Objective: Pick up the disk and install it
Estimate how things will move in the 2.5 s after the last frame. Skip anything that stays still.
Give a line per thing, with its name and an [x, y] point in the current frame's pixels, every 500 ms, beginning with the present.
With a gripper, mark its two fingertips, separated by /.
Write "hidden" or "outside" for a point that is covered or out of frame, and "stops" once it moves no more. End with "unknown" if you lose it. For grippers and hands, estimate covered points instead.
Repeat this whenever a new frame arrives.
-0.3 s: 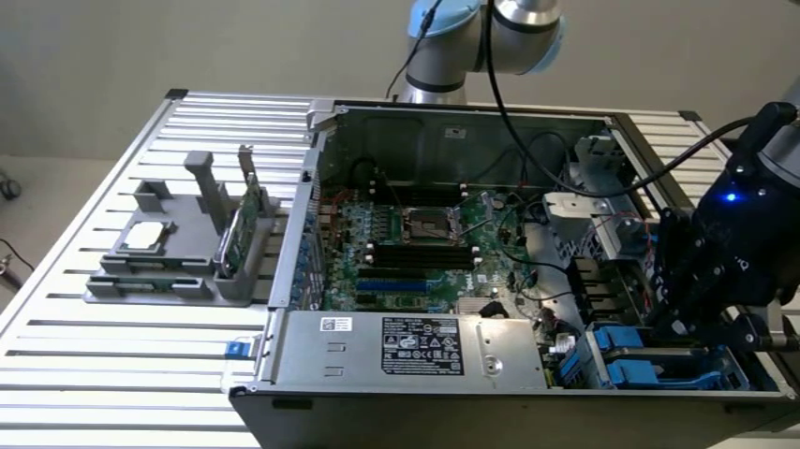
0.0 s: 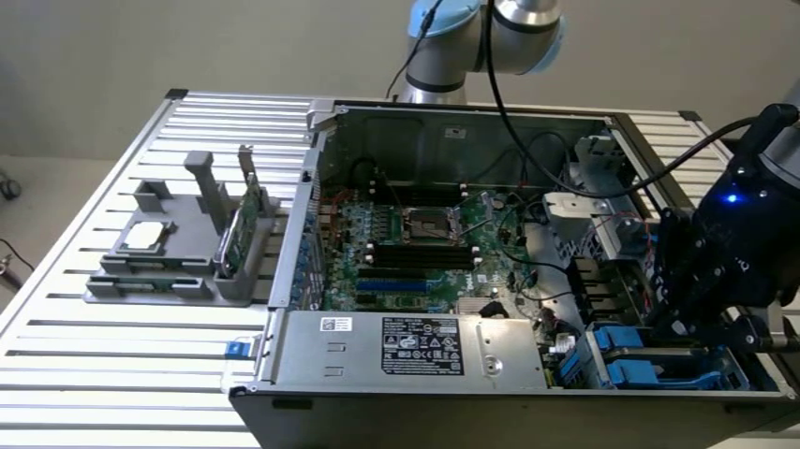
gripper: [659, 336]/[656, 330] [663, 339]/[656, 324] [670, 330]/[662, 315] [662, 323]/[654, 308] [645, 319]/[639, 306] [638, 312]/[638, 311]

